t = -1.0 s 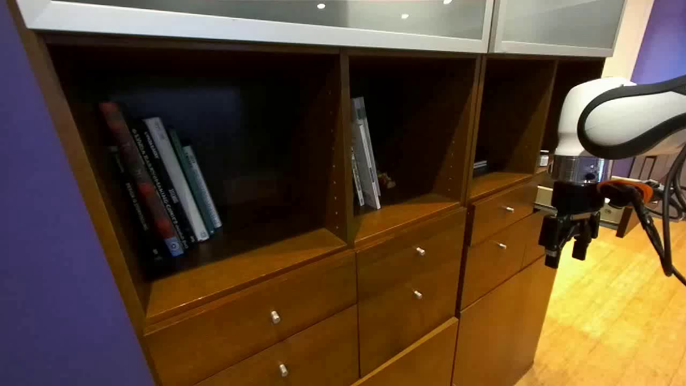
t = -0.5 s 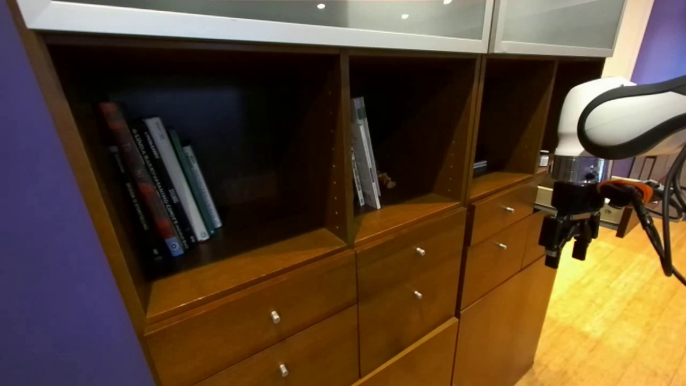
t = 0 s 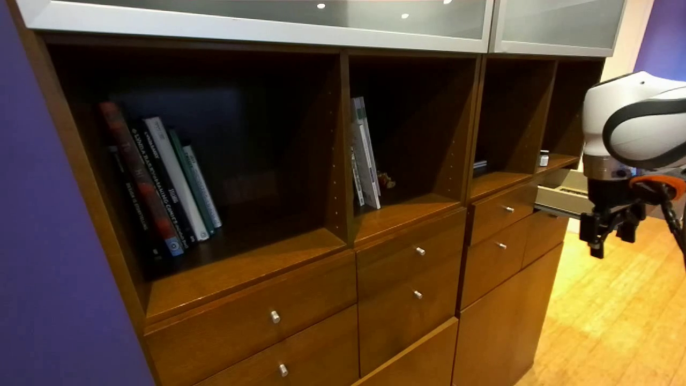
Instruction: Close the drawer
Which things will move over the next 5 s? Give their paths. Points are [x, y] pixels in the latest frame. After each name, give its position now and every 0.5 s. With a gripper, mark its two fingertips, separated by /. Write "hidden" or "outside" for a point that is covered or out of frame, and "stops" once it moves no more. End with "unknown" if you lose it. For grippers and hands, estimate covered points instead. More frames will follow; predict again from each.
wooden drawer with beige interior: [598, 199] [598, 199] [598, 199] [598, 199] [598, 199] [595, 199] [590, 199] [581, 197] [569, 194] [558, 192] [554, 190]
gripper: [625, 241]/[596, 256] outside/[685, 236] outside outside [658, 202]/[658, 203] [635, 200]/[635, 200] [632, 201]/[632, 201] [619, 198]/[619, 198] [592, 194]/[592, 194] [572, 199]/[572, 199] [561, 197]/[560, 197]

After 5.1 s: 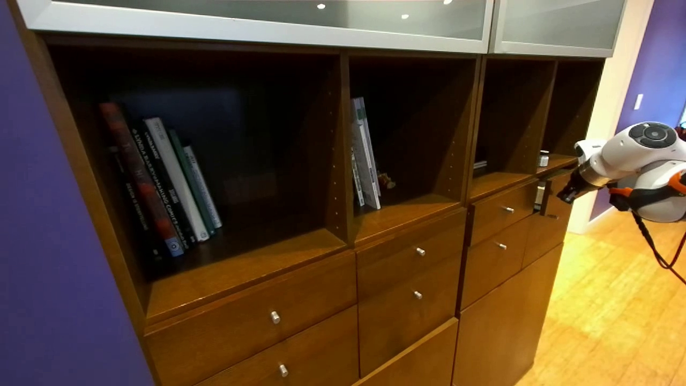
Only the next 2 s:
gripper: [558, 196]/[558, 196] [552, 202]/[552, 202] [557, 239]/[557, 239] [607, 218]/[598, 225] [624, 177]/[595, 181]

